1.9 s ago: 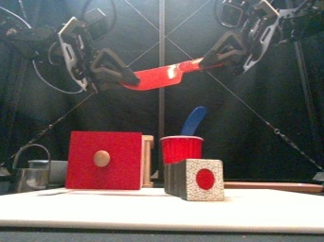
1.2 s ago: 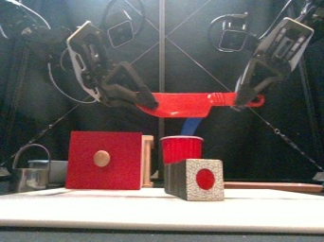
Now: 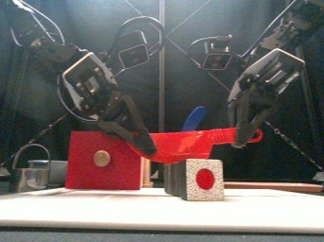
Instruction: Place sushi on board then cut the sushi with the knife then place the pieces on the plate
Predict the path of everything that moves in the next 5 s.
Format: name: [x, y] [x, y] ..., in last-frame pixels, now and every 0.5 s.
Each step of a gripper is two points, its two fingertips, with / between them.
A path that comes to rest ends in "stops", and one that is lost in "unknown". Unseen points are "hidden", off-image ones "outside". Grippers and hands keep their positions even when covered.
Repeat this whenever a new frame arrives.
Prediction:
red plastic knife: [190, 144] [191, 145] [192, 146] [194, 147] [192, 142] [191, 147] [190, 153] [190, 162] [188, 168] [186, 168] [191, 149]
robot's left gripper: [154, 137]/[152, 134] [155, 136]/[153, 133] [155, 137]/[153, 135] [157, 135]/[155, 133] [157, 128]/[156, 125] [156, 138]/[154, 135] [154, 142]/[152, 139] [150, 152]/[147, 150] [144, 159]/[140, 159] [147, 152]/[143, 152] [150, 128]/[146, 126]
robot's right gripper: [232, 137]/[231, 138] [233, 138]/[231, 139] [233, 142]/[231, 143] [232, 146]/[231, 147] [230, 135]/[228, 136] [228, 142]/[226, 143] [232, 161]/[230, 162] [234, 169]/[233, 170] [234, 175]/[232, 176] [231, 155]/[229, 156] [234, 123]/[232, 124]

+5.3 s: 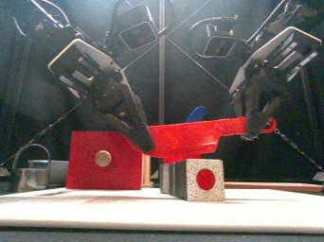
red plastic knife: [194, 137] [197, 152] [199, 167] [200, 160] [200, 148] [201, 140] [203, 140] [202, 136] [203, 138] stops
robot's left gripper: [156, 133]/[153, 131] [158, 137]/[154, 135] [157, 158]/[153, 157] [161, 132]/[158, 130] [160, 125]/[156, 122] [161, 124]/[157, 122] [160, 122]/[156, 120] [161, 114]/[157, 111] [160, 119]/[156, 116] [160, 116]/[156, 114] [160, 119]/[156, 116]
robot's right gripper: [240, 129]/[239, 130] [242, 136]/[240, 137] [245, 167]/[243, 167] [235, 131]/[234, 132] [244, 122]/[242, 124] [248, 132]/[246, 133] [250, 136]/[248, 138] [246, 129]/[244, 130] [248, 140]/[246, 141] [244, 138]/[242, 139] [246, 138]/[244, 139]

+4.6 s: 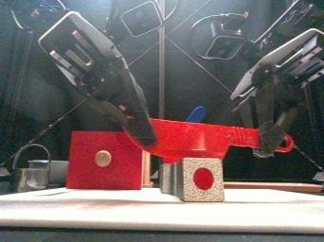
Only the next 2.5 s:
red plastic knife: [202, 139] [202, 140] [202, 139] [202, 139] [205, 162] [205, 158]
robot's left gripper: [161, 116]/[157, 113] [160, 119]/[156, 116] [160, 119]/[156, 116] [159, 117]/[155, 114] [154, 157]/[149, 157] [158, 140]/[153, 139]
robot's right gripper: [245, 137]/[243, 138] [246, 138]/[244, 139] [246, 137]/[244, 138] [247, 138]/[245, 139] [256, 167]/[254, 168] [250, 153]/[248, 154]

